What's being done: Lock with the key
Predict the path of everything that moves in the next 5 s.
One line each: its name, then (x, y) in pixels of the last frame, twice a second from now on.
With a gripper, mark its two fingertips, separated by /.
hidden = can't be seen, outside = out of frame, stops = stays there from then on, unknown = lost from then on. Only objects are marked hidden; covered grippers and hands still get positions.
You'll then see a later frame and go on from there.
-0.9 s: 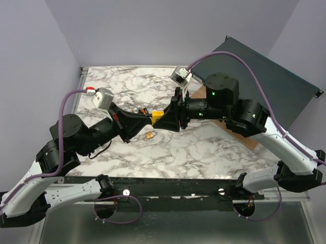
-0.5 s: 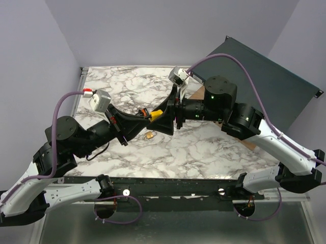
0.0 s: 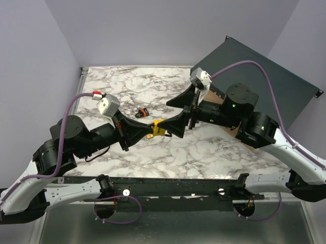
yellow padlock: (156, 127) (145, 134) (141, 138) (140, 139) (140, 139) (139, 137) (136, 133) (148, 122) (162, 117) (173, 124) (179, 128)
small key on ring: hidden (154, 137) (154, 137) hidden hidden (155, 139) (160, 139) (166, 132) (174, 120) (181, 119) hidden
robot's left gripper: (153, 128)/(153, 128) (136, 136)/(136, 136) (136, 140)/(136, 140) (135, 140)/(135, 140) (135, 139)/(135, 139) (133, 136)/(133, 136) (130, 133)/(130, 133) (143, 122)/(143, 122) (158, 113)/(158, 113) (170, 122)/(170, 122) (179, 126)/(179, 126)
robot's right gripper: (158, 123)/(166, 103) (165, 139)/(164, 119) (156, 143)/(152, 127) (153, 141)/(151, 134) (150, 138)/(150, 138) (151, 137)/(151, 137) (159, 138)/(159, 137) (165, 126)/(165, 126) (175, 115)/(175, 115) (181, 118)/(181, 118) (187, 116)/(188, 116)

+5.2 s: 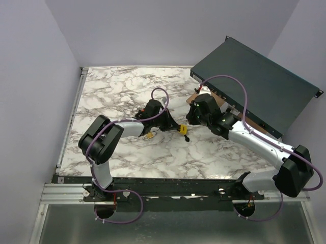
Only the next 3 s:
robot's left gripper: (180, 127)/(180, 127) (176, 129)/(181, 127) (168, 127)/(176, 123) (159, 118)/(169, 115) (155, 120)/(165, 118) (145, 111)/(160, 111) (129, 108)/(147, 109)
robot's right gripper: (188, 116)/(188, 116) (187, 120)/(187, 120) (182, 124)/(182, 124) (174, 125)/(174, 125) (172, 126)/(177, 125) (166, 110)/(183, 108) (171, 99)/(189, 97)

